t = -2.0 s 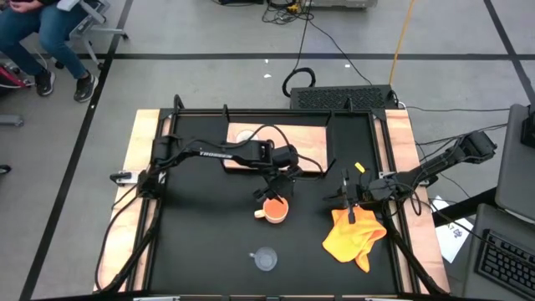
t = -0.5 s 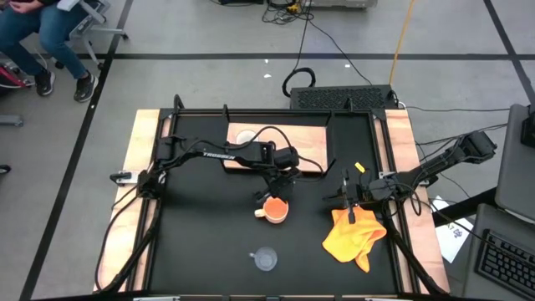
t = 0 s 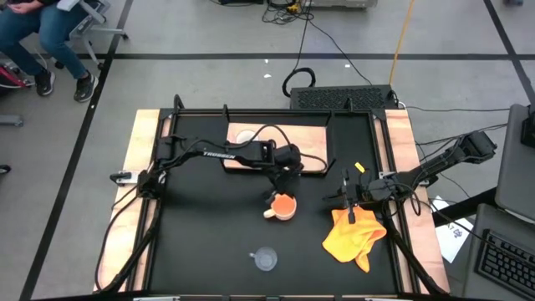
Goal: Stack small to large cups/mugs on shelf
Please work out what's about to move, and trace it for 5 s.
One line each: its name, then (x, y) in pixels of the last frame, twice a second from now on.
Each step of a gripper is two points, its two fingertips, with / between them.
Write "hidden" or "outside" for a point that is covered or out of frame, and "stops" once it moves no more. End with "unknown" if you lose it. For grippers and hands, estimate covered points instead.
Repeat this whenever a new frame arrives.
cream mug with yellow interior: (282, 207) (292, 189) (285, 164) (280, 145) (281, 145) (283, 151) (283, 152) (282, 153) stops
left gripper: (293, 199)/(271, 202) (297, 177)/(280, 186) (288, 148)/(273, 161) (281, 131)/(269, 143) (281, 130)/(269, 142) (284, 137)/(273, 150) (284, 139)/(274, 151) (283, 139)/(273, 151) (283, 139)/(273, 151) (283, 141)/(273, 154) (283, 143)/(273, 157)

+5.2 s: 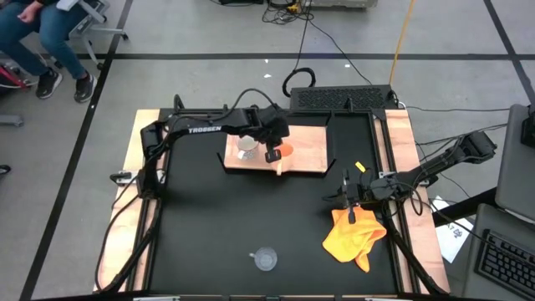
left gripper: (283, 144)/(273, 157) (283, 144)/(274, 158) (283, 144)/(274, 158) (283, 145)/(274, 159) (283, 146)/(274, 160) (286, 144)/(275, 161) (275, 136)/(267, 152) (252, 149)/(248, 156) (235, 167)/(233, 170) (229, 189)/(228, 191) (227, 189)/(227, 191)
right gripper: (322, 197)/(322, 200) (322, 197)/(322, 200) (322, 197)/(322, 200) (322, 197)/(322, 200) (322, 197)/(322, 200) (322, 197)/(322, 200) (322, 197)/(322, 200) (322, 197)/(322, 200) (322, 197)/(322, 200) (321, 201)/(321, 203) (313, 218)/(313, 221)

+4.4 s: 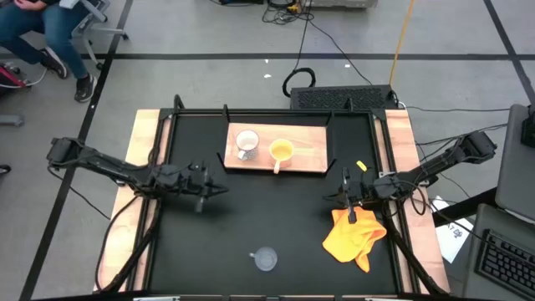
clear plastic cup: (265, 258) (265, 258) (265, 258) (265, 258) (265, 258) (265, 258) (265, 258) (266, 258) (275, 260) (282, 258) (287, 256)
right gripper: (323, 197)/(323, 200) (314, 215)/(315, 217) (306, 232)/(307, 235) (288, 249)/(292, 255) (273, 253)/(282, 264) (268, 250)/(279, 262) (267, 253)/(278, 264) (269, 255)/(280, 265) (274, 254)/(284, 265) (279, 254)/(290, 262) (282, 255)/(295, 259)

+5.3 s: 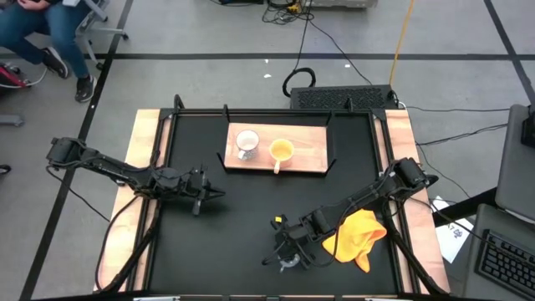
clear plastic cup: (289, 256) (291, 256) (292, 254) (293, 253) (294, 253) (295, 252) (295, 250) (294, 248) (294, 238) (304, 225) (313, 203)
right gripper: (282, 255)/(297, 258) (282, 255)/(298, 258) (284, 252)/(299, 258) (286, 250)/(300, 258) (289, 248)/(300, 259) (290, 246)/(300, 258) (290, 245)/(300, 256) (290, 246)/(300, 254) (295, 231)/(303, 243) (306, 216)/(315, 231) (315, 192)/(322, 208)

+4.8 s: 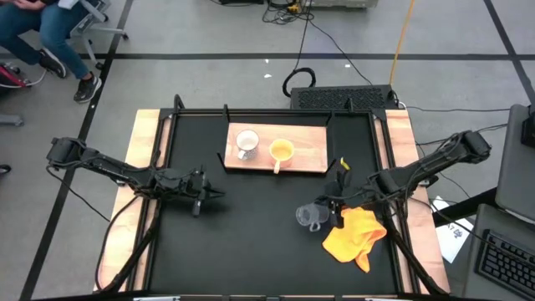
clear plastic cup: (313, 215) (313, 186) (313, 165) (313, 158) stops
right gripper: (314, 204)/(323, 221) (315, 174)/(322, 189) (314, 152)/(321, 167) (311, 146)/(319, 161) (310, 144)/(318, 159) stops

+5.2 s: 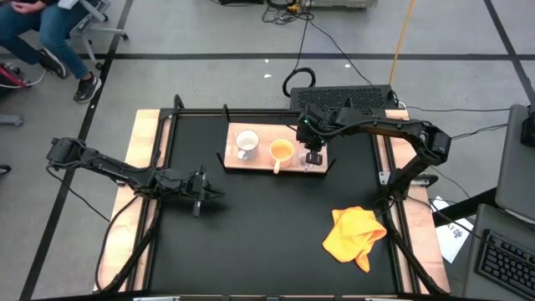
left gripper: (226, 193)/(225, 196) (226, 193)/(225, 196) (226, 193)/(225, 196) (226, 193)/(225, 196) (226, 193)/(225, 196) (225, 193)/(224, 195) (220, 190)/(219, 193) (215, 188)/(214, 191) stops
right gripper: (305, 145)/(313, 159) (305, 145)/(313, 159) (306, 145)/(313, 160) (306, 145)/(313, 161) (306, 139)/(313, 154) (309, 135)/(314, 150) (319, 144)/(323, 153) (329, 152)/(332, 157) (322, 161)/(323, 164) (312, 167)/(313, 170) (312, 163)/(313, 165)

